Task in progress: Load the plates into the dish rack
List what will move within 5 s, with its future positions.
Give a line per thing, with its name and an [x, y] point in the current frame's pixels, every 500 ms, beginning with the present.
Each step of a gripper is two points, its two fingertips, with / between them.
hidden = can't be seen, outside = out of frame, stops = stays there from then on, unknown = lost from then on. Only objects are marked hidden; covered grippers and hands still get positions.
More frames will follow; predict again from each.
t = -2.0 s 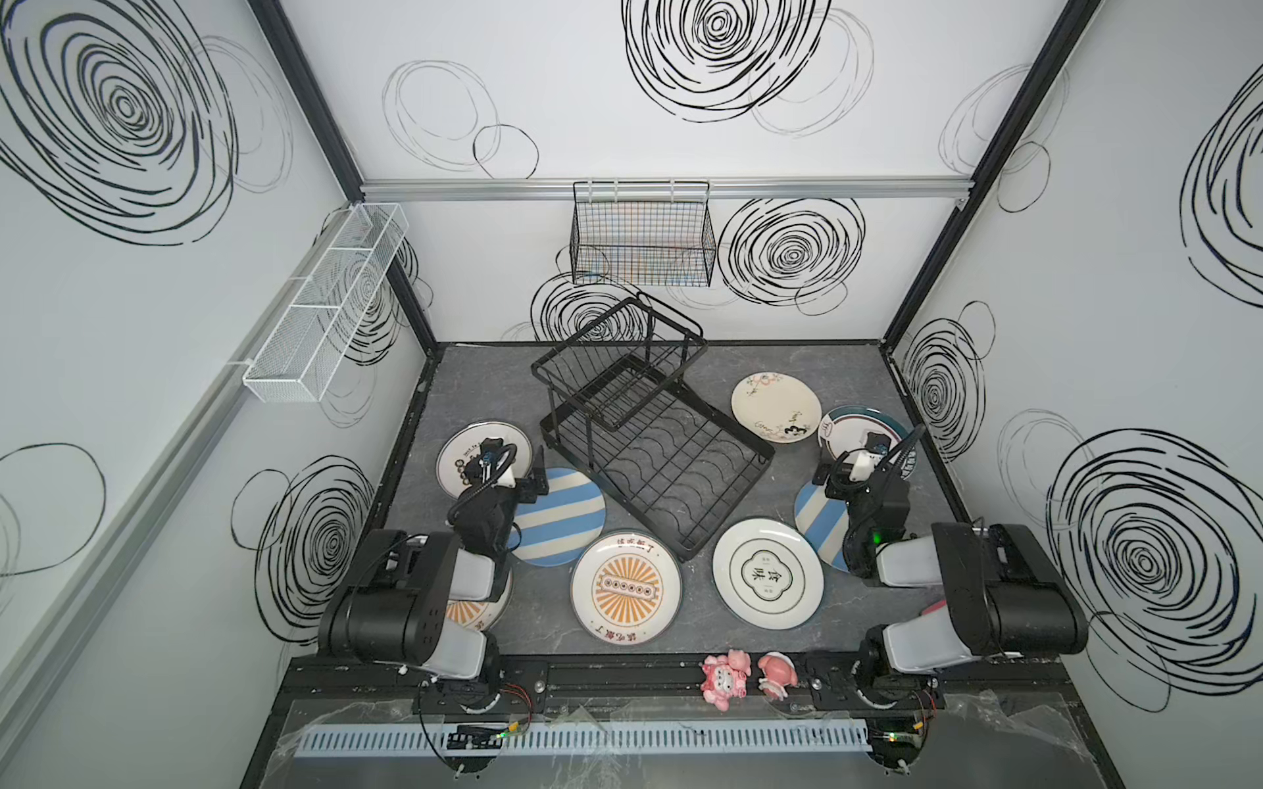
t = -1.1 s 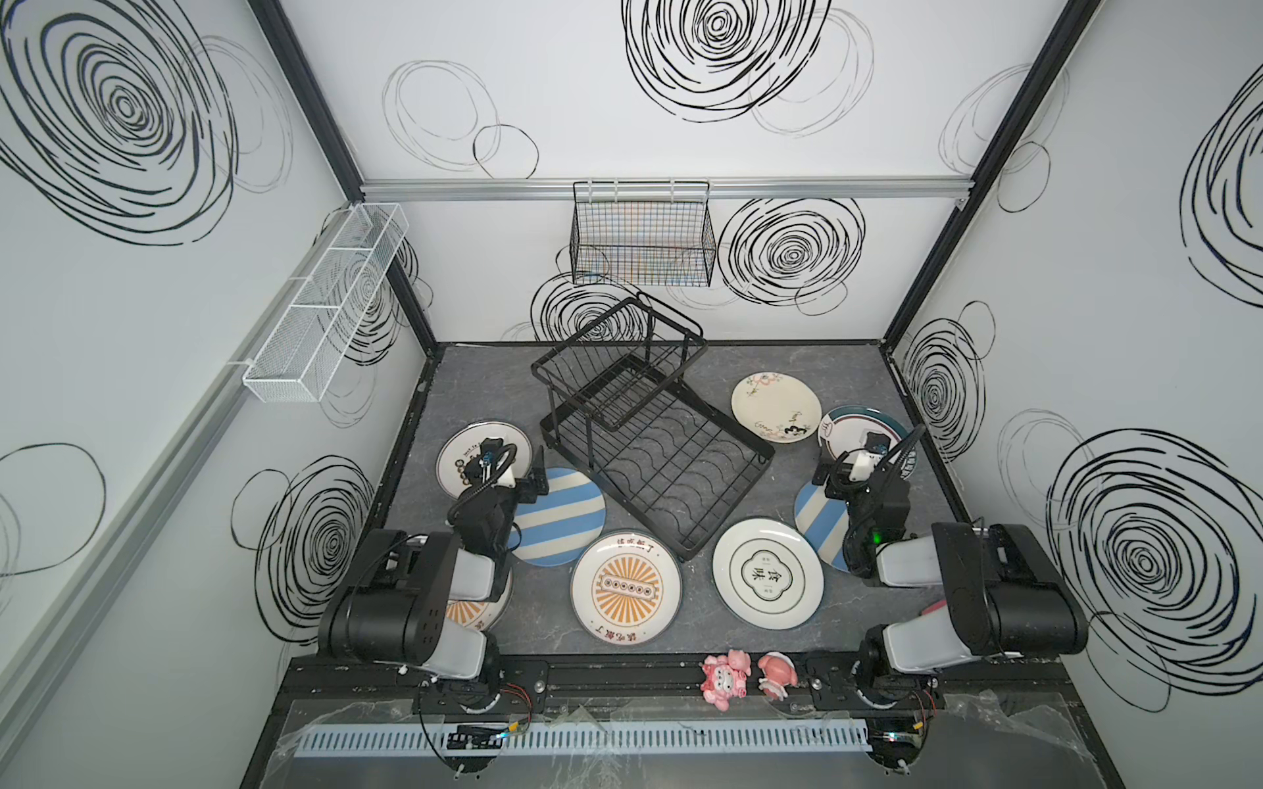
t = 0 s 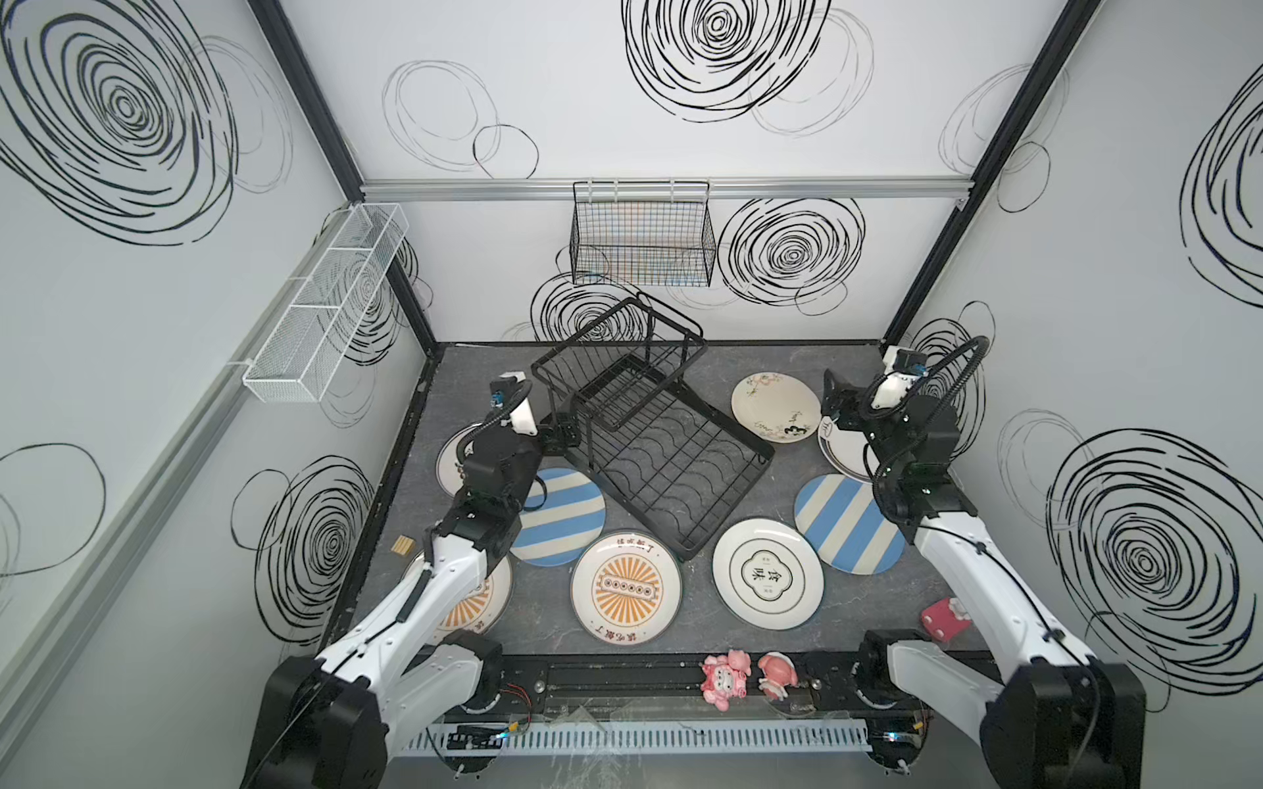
orange sunburst plate: [626, 588] [626, 588] [626, 588] [626, 588] [626, 588] [625, 588] [624, 588] [626, 586] [631, 582] [636, 579] [664, 501]
robot's left gripper: [525, 400]/[572, 397] [543, 493]/[587, 487] [556, 541]/[597, 531] [567, 559]/[607, 550] [566, 567]/[607, 558] [569, 567]/[610, 560] [576, 571]/[615, 566] [578, 575]/[616, 571] [577, 576]/[615, 574] [573, 539]/[613, 536] [546, 477]/[589, 476]
robot's right gripper: [823, 371]/[869, 375] [732, 503]/[758, 496] [690, 587]/[716, 586] [673, 593]/[699, 593] [667, 596]/[692, 595] [661, 596]/[682, 595] [659, 596]/[676, 596] [661, 589]/[672, 591] [665, 585]/[666, 586] [675, 577]/[677, 577] [713, 529]/[715, 529]

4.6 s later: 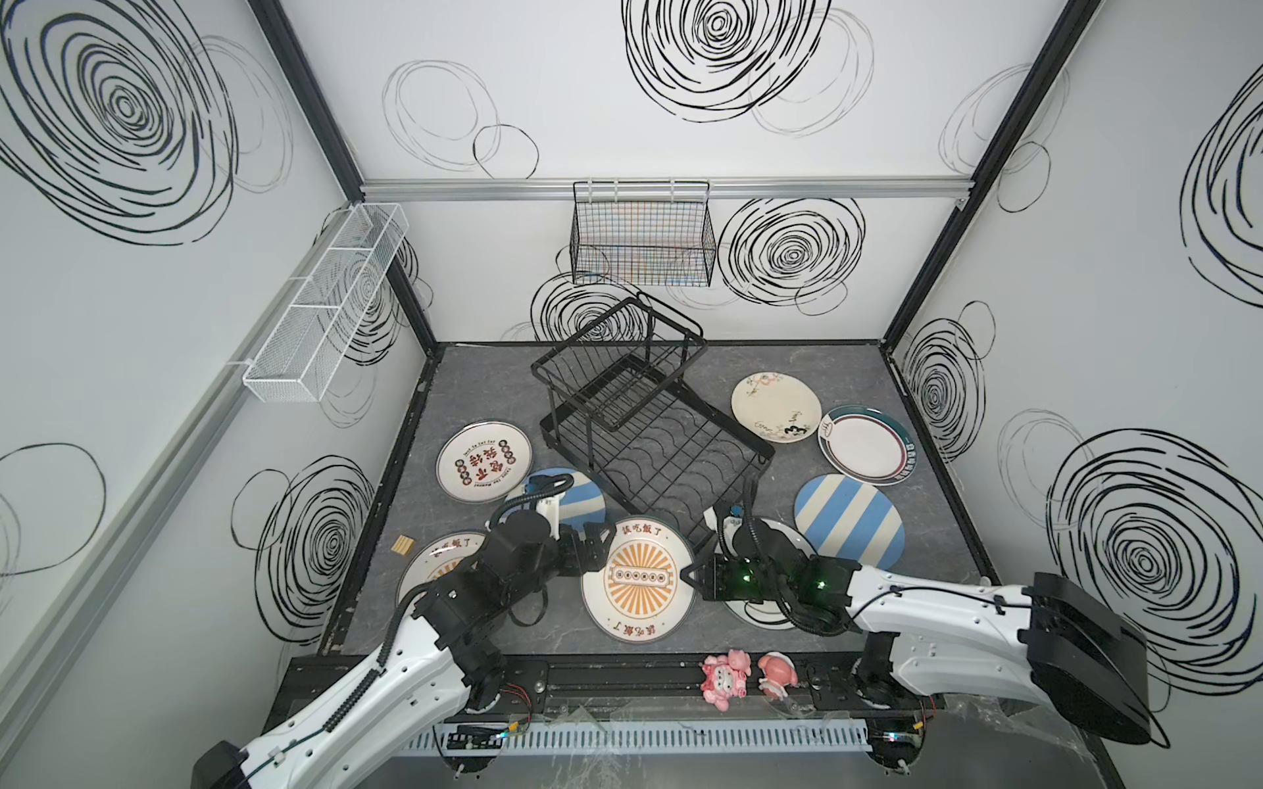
orange sunburst plate: [637, 578] [671, 481] [704, 385] [702, 312] [694, 283] [688, 283] [675, 296] [663, 304] stops
robot's left gripper: [574, 531]/[615, 529] [542, 475]/[585, 475] stops
robot's right gripper: [681, 578]/[682, 578] [726, 509]/[728, 508] [752, 394]/[755, 393] [746, 306]/[749, 305] [730, 293]/[733, 292] [725, 286]/[728, 285] [710, 300]/[712, 300] [698, 309]/[700, 308] stops

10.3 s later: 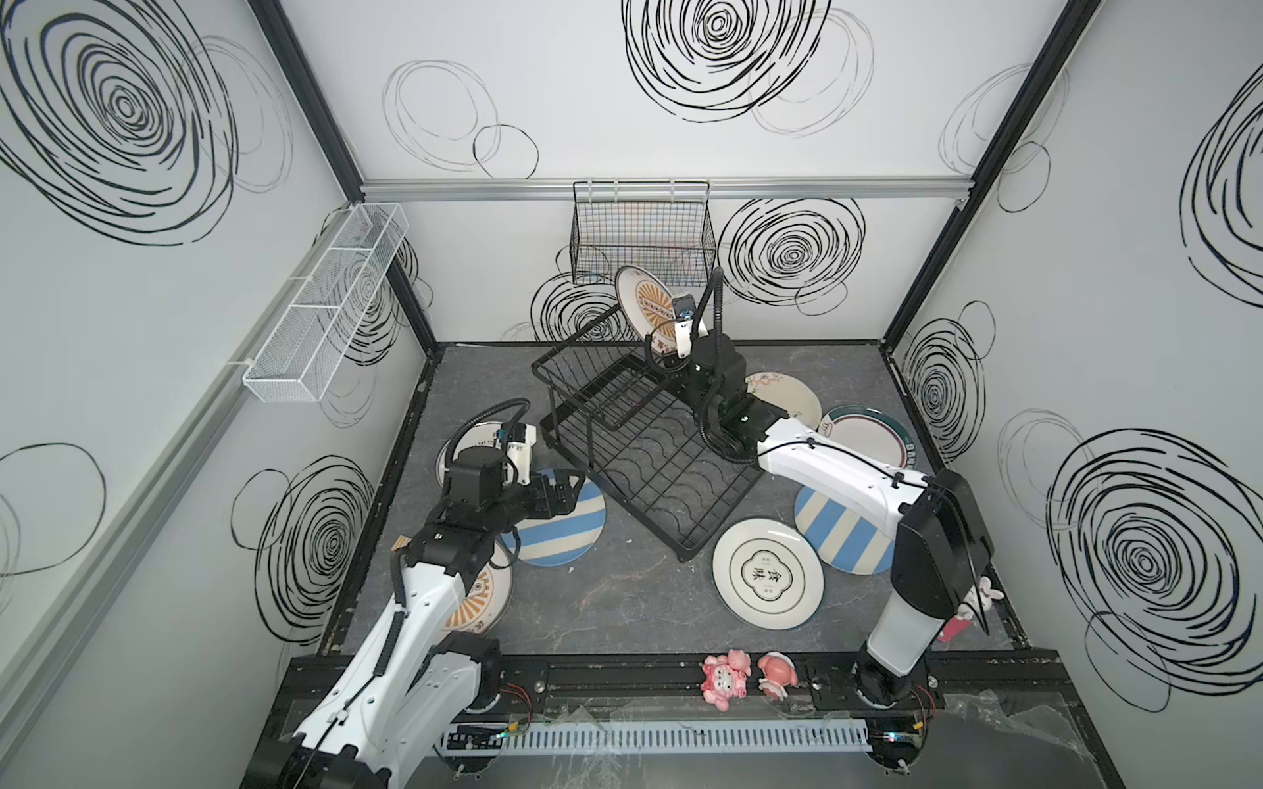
blue striped plate: [553, 517] [553, 517] [553, 517] [553, 517] [553, 517] [553, 517] [553, 517] [553, 517] [553, 519] [570, 538] [570, 538]
robot's left gripper: [545, 479]/[584, 477] [546, 483]/[585, 480] [548, 491]/[586, 485] [548, 491]/[586, 484] [544, 490]/[583, 482] [555, 509]/[595, 501] [572, 535]/[613, 530] [573, 542]/[614, 537] [584, 553]/[624, 550] [620, 580]/[659, 583] [563, 496]/[604, 486]
robot's right gripper: [685, 320]/[687, 320] [682, 315]/[684, 315] [678, 314]/[680, 313] [673, 314]/[692, 309] [668, 311]/[706, 301] [692, 343]/[733, 328] [698, 487]/[727, 469] [702, 511]/[729, 495] [704, 508]/[731, 494] [711, 506]/[736, 496] [667, 574]/[688, 566]

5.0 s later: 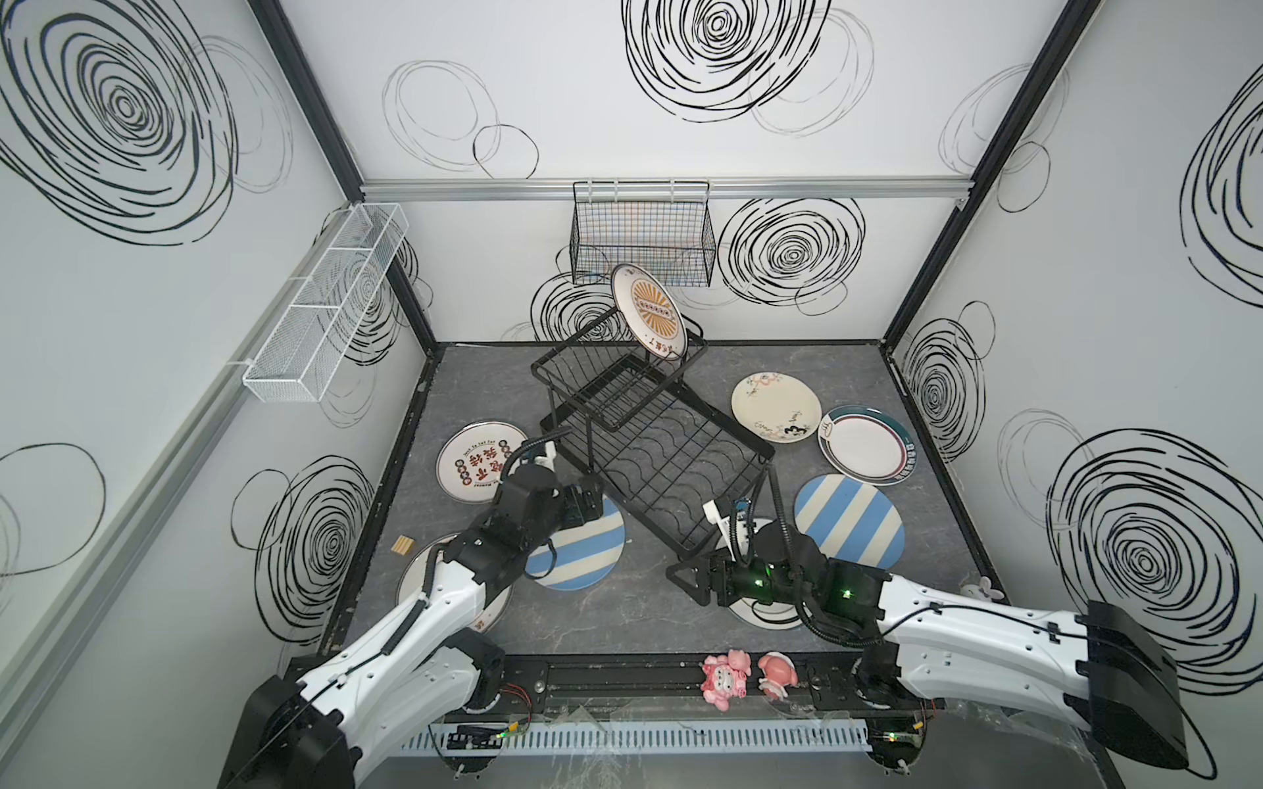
blue striped plate: [570, 538] [570, 538] [570, 538] [581, 551] [586, 556] [587, 557] stops
robot's left gripper: [563, 496]/[605, 486] [523, 502]/[562, 486] [535, 498]/[573, 484] [549, 509]/[583, 495] [547, 527]/[582, 512] [545, 530]/[581, 515] [547, 531]/[583, 517] [543, 533]/[580, 518] [537, 539]/[575, 522] stops
robot's right gripper: [667, 574]/[688, 566] [621, 572]/[647, 570] [614, 568]/[642, 563] [620, 572]/[649, 565] [623, 571]/[651, 565] [613, 571]/[646, 558] [613, 573]/[648, 561] [610, 573]/[645, 560] [610, 578]/[646, 566] [622, 588]/[654, 587] [614, 581]/[644, 585]

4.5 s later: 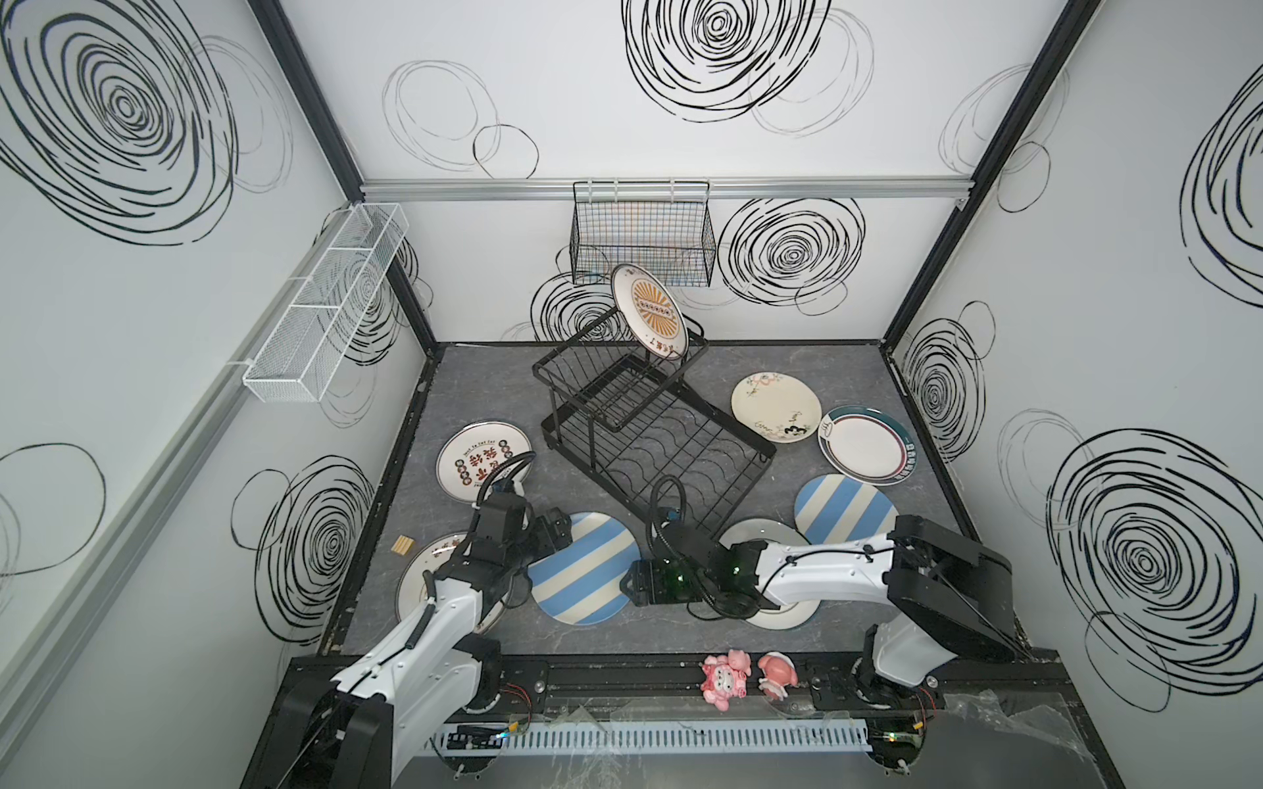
blue striped plate: [584, 568] [585, 567] [586, 565] [587, 561] [591, 555] [595, 553] [615, 489] [640, 410] [664, 331] [664, 314] [659, 314]
robot's left gripper: [531, 540]/[570, 522] [536, 543]/[573, 525] [539, 541]/[576, 523] [543, 540]/[578, 523] [545, 544]/[580, 526] [546, 520]/[582, 504] [531, 474]/[571, 463] [530, 471]/[567, 461] [531, 481]/[569, 473] stops
robot's right gripper: [622, 588]/[654, 587] [614, 581]/[644, 585] [612, 579]/[636, 584] [623, 565]/[636, 568] [623, 556]/[630, 557] [632, 551]/[633, 551] [668, 528]/[668, 527] [718, 397]/[719, 396] [708, 328]/[709, 327] [700, 320]/[701, 320] [695, 318]/[696, 317]

